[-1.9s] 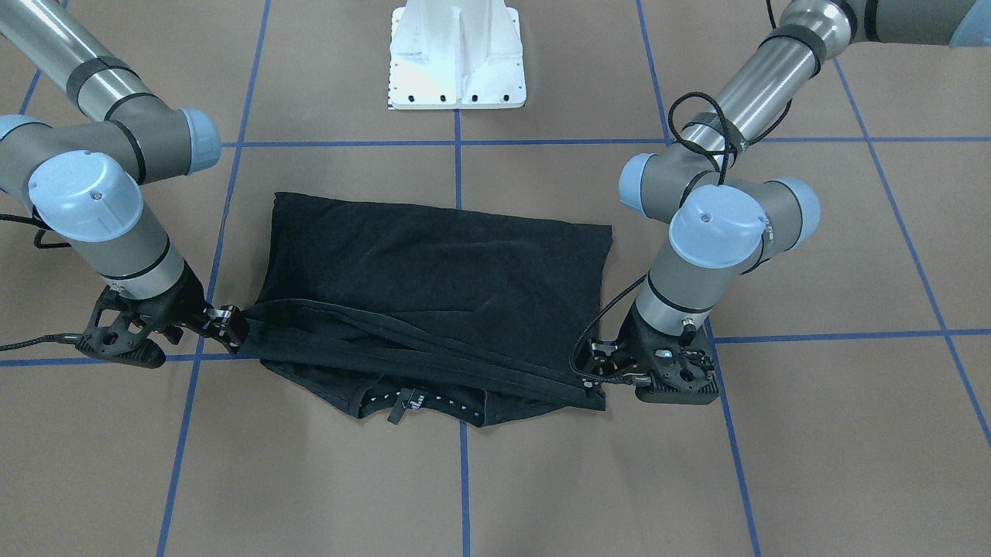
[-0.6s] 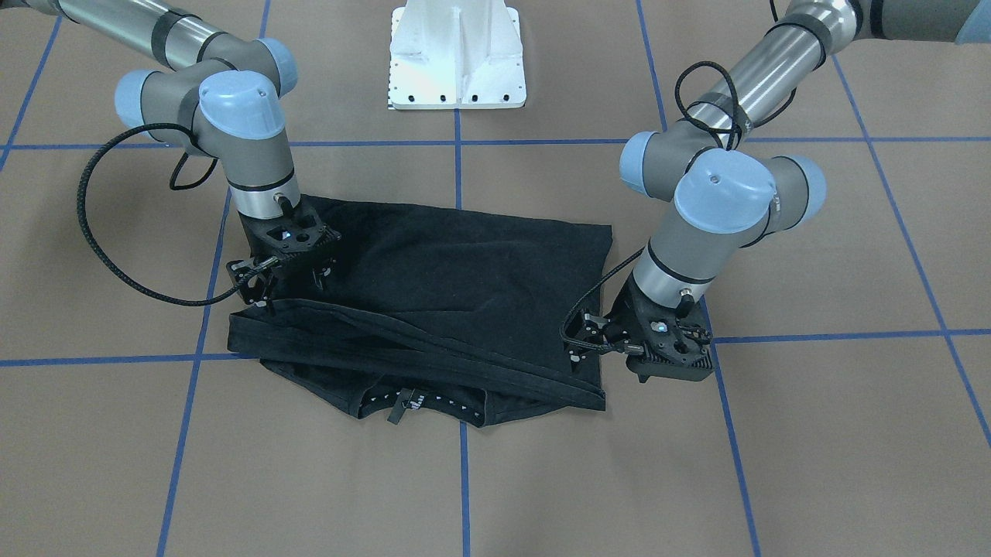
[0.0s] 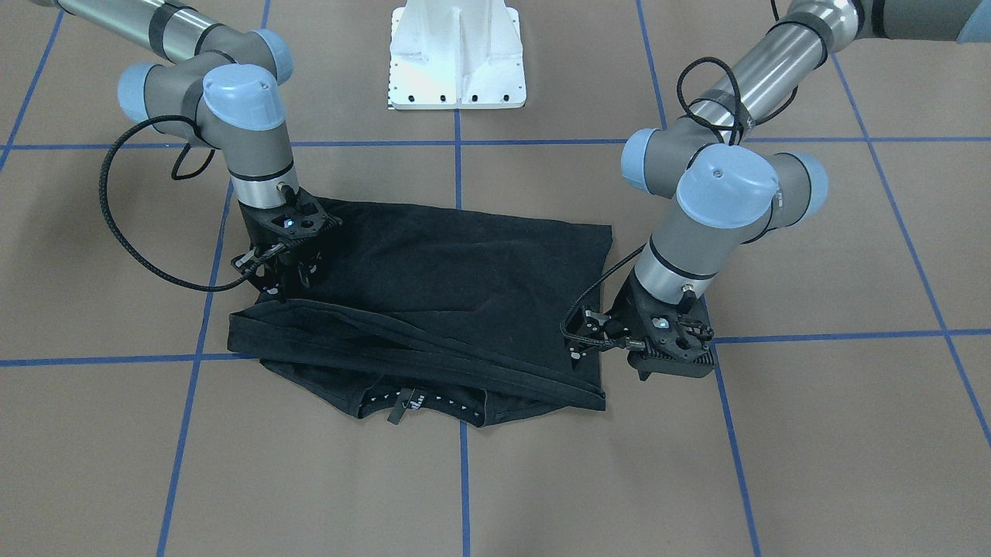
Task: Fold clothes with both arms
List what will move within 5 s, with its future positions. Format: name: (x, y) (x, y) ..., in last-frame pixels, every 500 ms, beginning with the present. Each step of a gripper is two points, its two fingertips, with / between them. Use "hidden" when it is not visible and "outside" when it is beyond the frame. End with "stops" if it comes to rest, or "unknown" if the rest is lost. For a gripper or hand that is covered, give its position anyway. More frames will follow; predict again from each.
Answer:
robot's right gripper: (310, 284)/(276, 303) (305, 290)/(290, 299) (298, 296)/(284, 305) (303, 291)/(282, 305) (302, 292)/(287, 302) (284, 305)/(284, 305) (271, 328)/(271, 328) (285, 316)/(282, 318) (311, 278)/(274, 304) (321, 271)/(284, 299) (303, 289)/(283, 306)

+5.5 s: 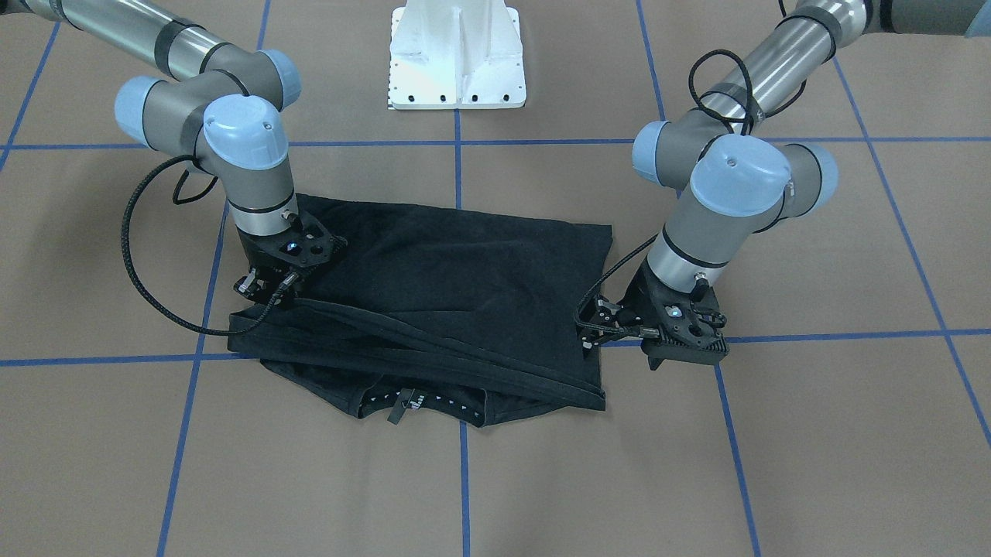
robot's left gripper: (648, 366)/(588, 357) (647, 366)/(587, 357) (647, 365)/(587, 356) (646, 365)/(586, 356) (646, 364)/(586, 355) (645, 350)/(585, 340) (613, 284)/(561, 271) (612, 236)/(564, 221) (617, 232)/(571, 216) (612, 235)/(577, 223) (607, 236)/(584, 228)
robot's right gripper: (295, 298)/(282, 309) (290, 302)/(288, 303) (270, 316)/(270, 316) (262, 351)/(262, 351) (256, 372)/(251, 375) (242, 368)/(198, 394) (230, 346)/(165, 382) (210, 314)/(144, 348) stops

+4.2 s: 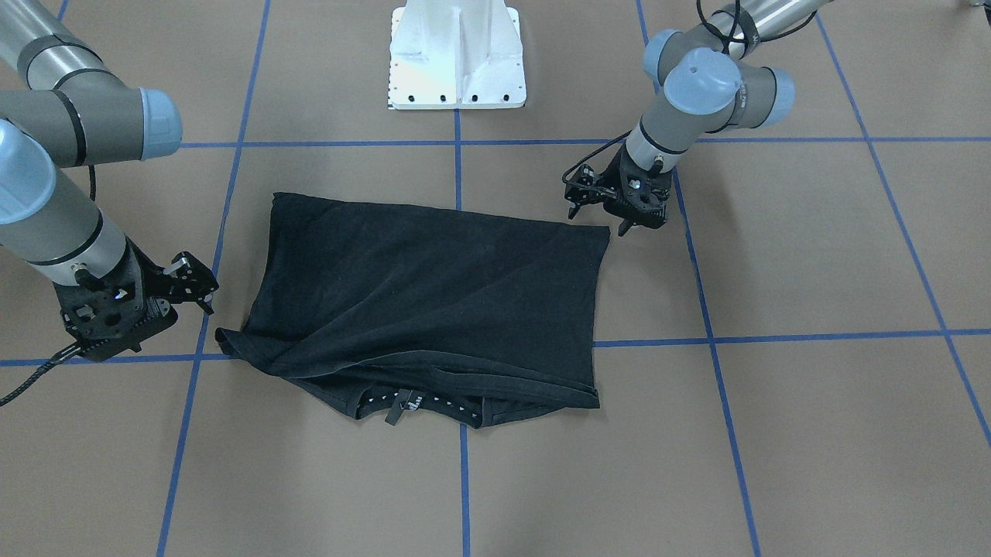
black T-shirt: (437, 309) (437, 309) (437, 310) (440, 311) (466, 340) (486, 367) (491, 384) stops
robot's left gripper: (618, 233)/(572, 217) (608, 235)/(580, 225) (606, 237)/(587, 230) (610, 248)/(609, 247) (659, 316)/(657, 316) (676, 459)/(674, 459) (672, 512)/(668, 511) (716, 514)/(655, 495) (697, 391)/(635, 373) (612, 260)/(564, 250) (559, 212)/(517, 214)

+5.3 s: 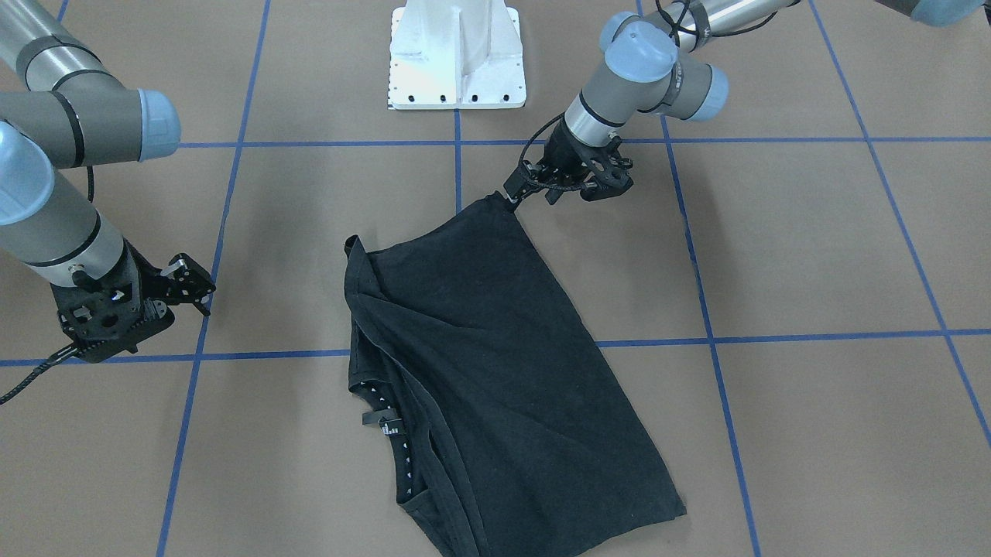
black T-shirt: (492, 390) (492, 390) (492, 390) (492, 390) (492, 390) (492, 390) (492, 391) (492, 391) (502, 376) (515, 356) (523, 342)
robot's left gripper: (546, 203)/(508, 210) (525, 193)/(491, 202) (516, 197)/(491, 203) (510, 200)/(494, 204) (520, 196)/(485, 201) (516, 203)/(478, 209) (512, 213)/(475, 220) (496, 222)/(491, 223) (506, 200)/(505, 200) (547, 169)/(546, 169) (569, 167)/(569, 166)
robot's right gripper: (204, 312)/(138, 346) (205, 312)/(138, 346) (205, 312)/(139, 346) (205, 313)/(138, 346) (206, 312)/(139, 346) (205, 313)/(139, 347) (205, 314)/(139, 347) (206, 313)/(139, 347) (206, 313)/(140, 346) (265, 276)/(201, 299) (374, 215)/(319, 218)

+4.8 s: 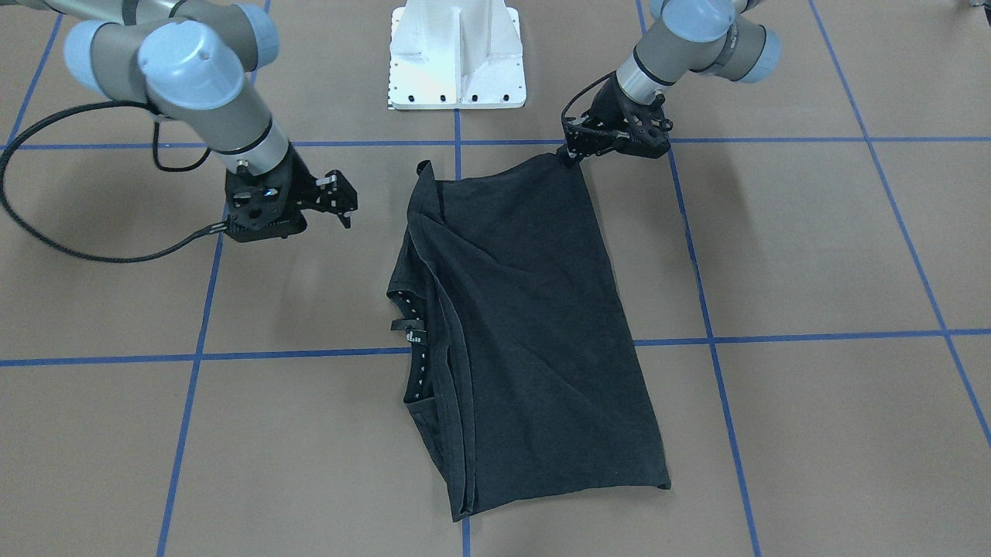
black T-shirt: (523, 342) (523, 342) (523, 342) (523, 342) (523, 342) (523, 342) (523, 342) (522, 340) (508, 315) (493, 290) (481, 267)
robot's left gripper: (567, 167)/(567, 166) (568, 166)/(567, 166) (567, 166)/(566, 166) (565, 166)/(565, 165) (565, 165)/(564, 165) (565, 165)/(564, 165) (565, 165)/(564, 165) (565, 165)/(564, 165) (565, 164)/(564, 164) (563, 156)/(563, 156) (563, 95)/(562, 94)
robot's right gripper: (343, 227)/(286, 237) (425, 207)/(374, 200) (457, 231)/(410, 219) (454, 233)/(408, 221) (444, 236)/(405, 227) (436, 238)/(401, 230) (430, 238)/(404, 233) (428, 238)/(408, 234) (420, 236)/(417, 235) (412, 211)/(410, 210) (383, 130)/(381, 130)

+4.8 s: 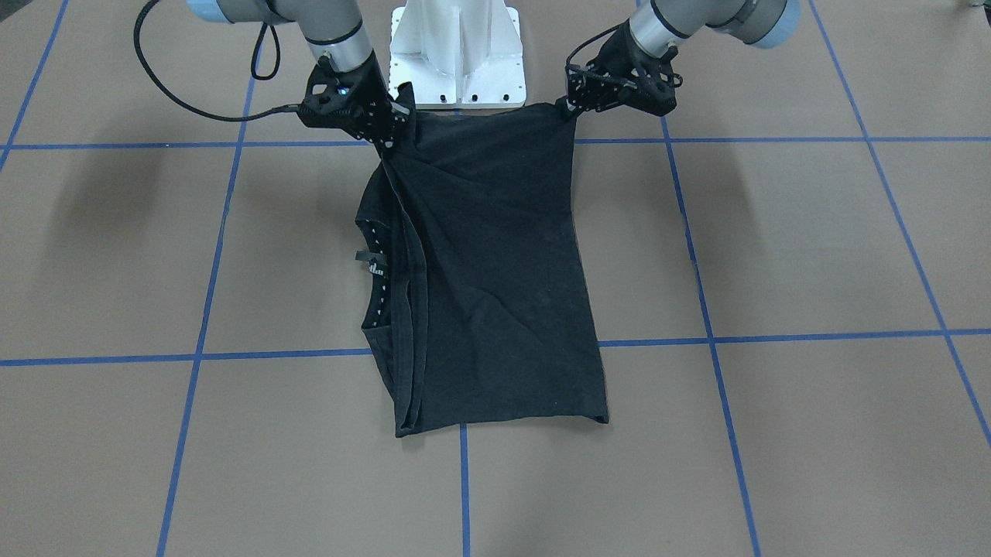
black T-shirt: (483, 272) (475, 256) (469, 254) (470, 280) (472, 292) (474, 305) (473, 308) stops
robot's left gripper: (565, 119)/(564, 119) (546, 77)/(545, 77) (526, 124)/(525, 123) (521, 208)/(520, 208) (544, 274)/(544, 274) (561, 323)/(560, 323) (572, 345)/(570, 345) (607, 354)/(566, 354) (629, 349)/(571, 345) (639, 347)/(582, 340) (671, 349)/(613, 336)
robot's right gripper: (388, 156)/(386, 156) (384, 113)/(382, 113) (390, 173)/(388, 173) (387, 229)/(385, 228) (382, 261)/(380, 261) (377, 303)/(374, 302) (376, 332)/(372, 331) (409, 334)/(369, 324) (460, 262)/(405, 253) (484, 239)/(453, 235) (482, 264)/(482, 264)

